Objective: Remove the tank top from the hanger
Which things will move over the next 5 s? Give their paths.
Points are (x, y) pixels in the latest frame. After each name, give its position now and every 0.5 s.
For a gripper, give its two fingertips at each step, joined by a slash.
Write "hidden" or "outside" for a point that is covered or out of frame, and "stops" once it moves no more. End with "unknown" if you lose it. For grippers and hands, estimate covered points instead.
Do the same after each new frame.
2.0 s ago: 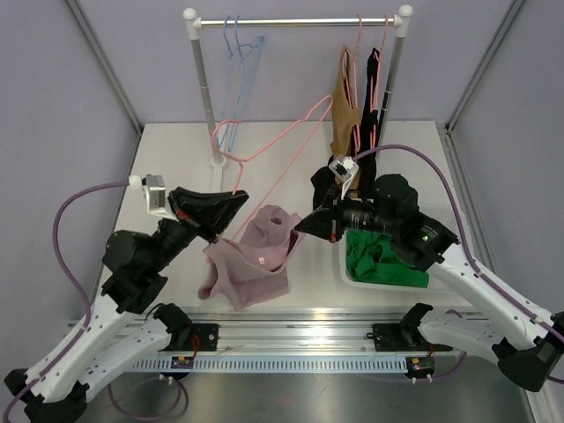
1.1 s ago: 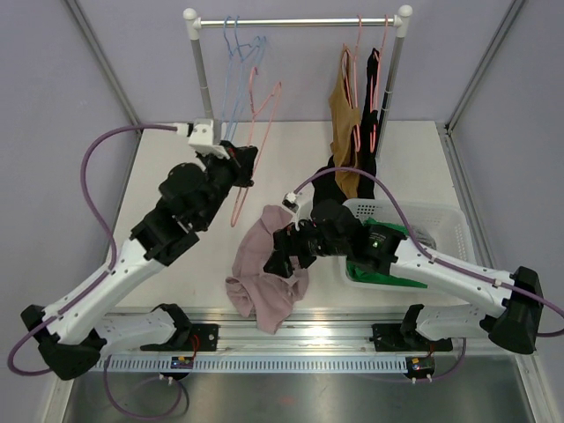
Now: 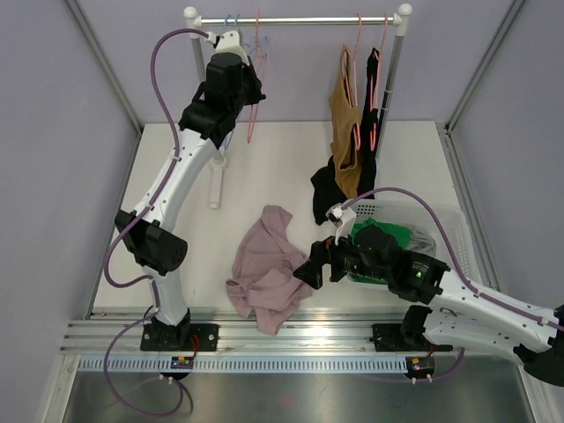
mauve tank top: (267, 267) (267, 267) (266, 266) (270, 259) (310, 243) (371, 243) (387, 244) stops
robot's left gripper: (258, 83)/(258, 83) (231, 91)/(263, 84) (167, 147)/(202, 142) (158, 217)/(193, 215) (150, 221)/(185, 217) (146, 221)/(182, 216) (145, 221)/(180, 216) (159, 208)/(192, 203) (240, 153)/(276, 156) (320, 116)/(357, 121) (335, 91)/(364, 94)
robot's right gripper: (295, 272)/(316, 258) (286, 278)/(311, 265) (264, 286)/(289, 270) (273, 269)/(273, 269) (317, 225)/(317, 225) (391, 215)/(391, 215) (394, 243)/(396, 243) (382, 215)/(415, 224) (390, 210)/(425, 218) (386, 230)/(416, 231) (381, 260)/(404, 256)

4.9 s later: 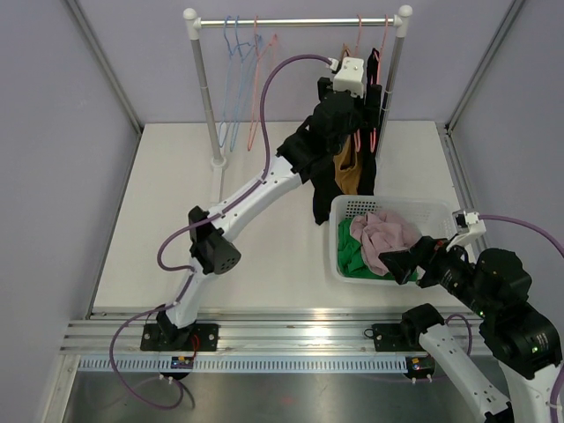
brown tank top: (346, 126) (345, 129) (342, 129) (333, 119) (296, 135) (262, 176) (239, 228) (249, 249) (250, 251) (251, 251) (248, 255)
pink hanger: (354, 85) (348, 84) (345, 82) (326, 66) (279, 81) (245, 132) (229, 200) (238, 225) (236, 230) (233, 231) (239, 203)
robot's left gripper: (340, 94)/(373, 98) (334, 85)/(346, 86) (341, 85)/(341, 85) (322, 58)/(322, 58) (278, 76)/(278, 76) (220, 106)/(220, 106) (221, 202)/(221, 202) (229, 232)/(229, 232) (227, 236)/(227, 236) (222, 244)/(222, 244) (222, 225)/(222, 225)
robot's right gripper: (381, 253)/(406, 251) (385, 267)/(407, 262) (385, 268)/(407, 262) (385, 268)/(407, 263) (384, 266)/(406, 259) (369, 242)/(391, 234) (327, 203)/(341, 200) (283, 208)/(302, 201) (288, 199)/(289, 198) (313, 188)/(313, 188) (297, 217)/(297, 217)

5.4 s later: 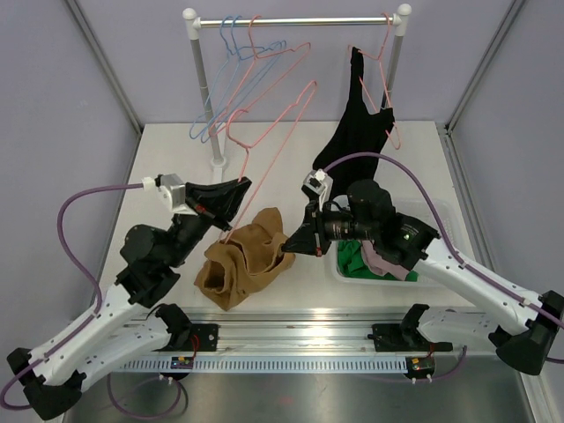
brown tank top: (245, 259) (255, 266) (261, 270) (261, 270) (261, 270) (261, 270) (261, 270) (262, 272) (273, 274) (316, 228) (378, 238)
pink hanger: (259, 77) (259, 77) (260, 77) (256, 79) (244, 84) stops
pink hanger: (260, 154) (262, 138) (264, 105) (263, 75) (246, 83) stops
robot's left gripper: (248, 179)/(248, 179) (246, 136)/(247, 137) (262, 113)/(262, 113) (267, 82)/(267, 82) (247, 93)/(247, 93) (238, 99)/(253, 95) (193, 109)/(226, 104) (150, 205)/(185, 203) (133, 234)/(167, 226) (130, 234)/(164, 225) (129, 233)/(163, 224)
robot's right gripper: (284, 246)/(284, 246) (278, 266)/(300, 253) (289, 262)/(313, 249) (297, 268)/(320, 254) (296, 269)/(320, 256) (292, 266)/(317, 254) (270, 266)/(295, 251) (247, 279)/(269, 261) (261, 260)/(261, 260) (311, 195)/(311, 195) (416, 195)/(416, 195)

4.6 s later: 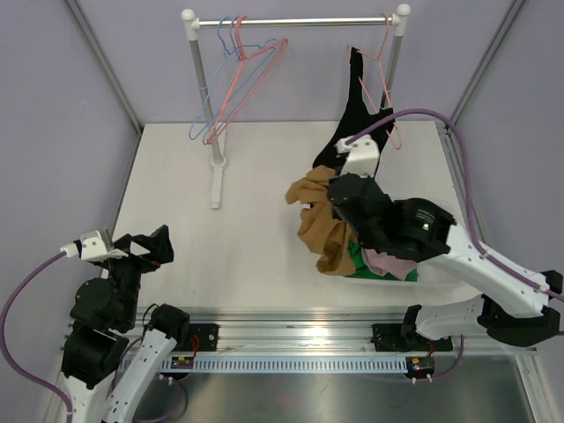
brown tank top: (324, 219) (391, 242) (395, 254) (397, 249) (398, 244) stops
black tank top: (349, 150) (349, 150) (349, 150) (349, 150) (349, 150) (349, 150) (349, 150) (342, 151) (336, 142) (324, 145) (311, 156)
pink hanger: (376, 83) (376, 83) (376, 83) (376, 83) (376, 83) (376, 83) (376, 83) (362, 83) (356, 68) (323, 85) (294, 123)
robot's left gripper: (130, 234)/(164, 225) (128, 233)/(162, 224) (127, 234)/(161, 223) (127, 234)/(161, 224) (130, 233)/(164, 223) (136, 231)/(170, 222) (141, 230)/(175, 223) stops
robot's right gripper: (338, 187)/(338, 187) (419, 197)/(419, 197) (399, 240)/(399, 240) (391, 219)/(414, 236) (401, 171)/(435, 186) (371, 115)/(403, 113) (367, 94)/(389, 91) (363, 97)/(363, 97) (356, 86)/(356, 86) (327, 97)/(327, 97) (292, 138)/(292, 138)

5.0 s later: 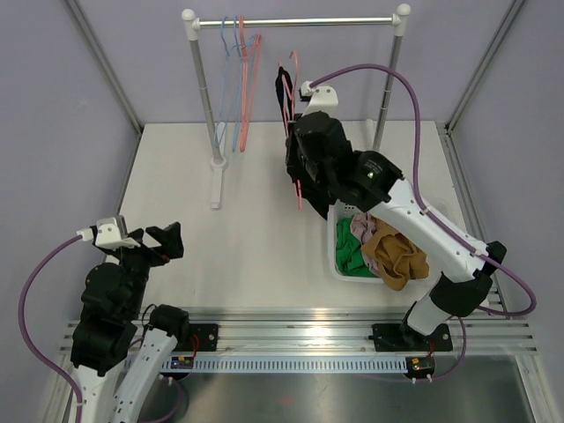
black tank top: (310, 157) (295, 189) (280, 218) (274, 243) (269, 248) (269, 248) (272, 239) (268, 238) (265, 241) (269, 251) (274, 261)
pink hanger: (292, 126) (274, 183) (259, 224) (249, 248) (246, 255) (250, 253) (257, 237) (257, 239) (271, 257) (277, 207) (284, 153)
robot's left gripper: (143, 229)/(177, 222) (152, 219)/(186, 215) (193, 191)/(223, 196) (194, 192)/(222, 197) (207, 195)/(207, 195) (199, 194)/(211, 195) (192, 195)/(216, 197) (212, 196)/(214, 197) (179, 198)/(179, 198) (218, 208)/(218, 208) (227, 221)/(228, 221)
robot's right gripper: (290, 141)/(290, 141) (273, 194)/(273, 194) (262, 236)/(262, 236) (244, 260)/(244, 260) (245, 268)/(245, 268) (251, 265)/(251, 265) (260, 245)/(260, 245) (258, 246)/(258, 246) (284, 278)/(284, 278) (281, 251)/(281, 251) (270, 185)/(270, 185)

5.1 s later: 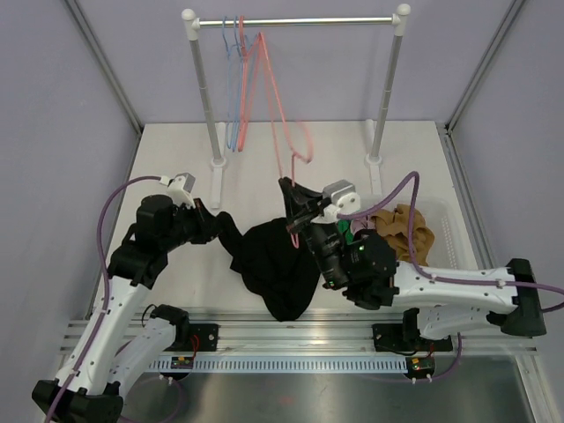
pink hanger: (285, 145) (340, 125) (300, 99) (312, 85) (317, 80) (335, 66) (339, 75) stops
robot's left gripper: (224, 223)/(225, 223) (197, 208)/(227, 212) (178, 214)/(211, 215) (180, 214)/(212, 216) (181, 214)/(213, 216) (182, 214)/(214, 216) (184, 215)/(216, 217) (201, 219)/(231, 218) (243, 236)/(273, 241) (256, 251)/(282, 257) (272, 252)/(273, 252)
robot's right gripper: (283, 178)/(283, 178) (326, 147)/(326, 147) (296, 113)/(296, 113) (311, 97)/(311, 97) (311, 98)/(311, 98) (335, 74)/(335, 74) (331, 94)/(331, 94) (330, 96)/(363, 101) (367, 183)/(397, 178) (368, 232)/(391, 220) (375, 236)/(399, 225)

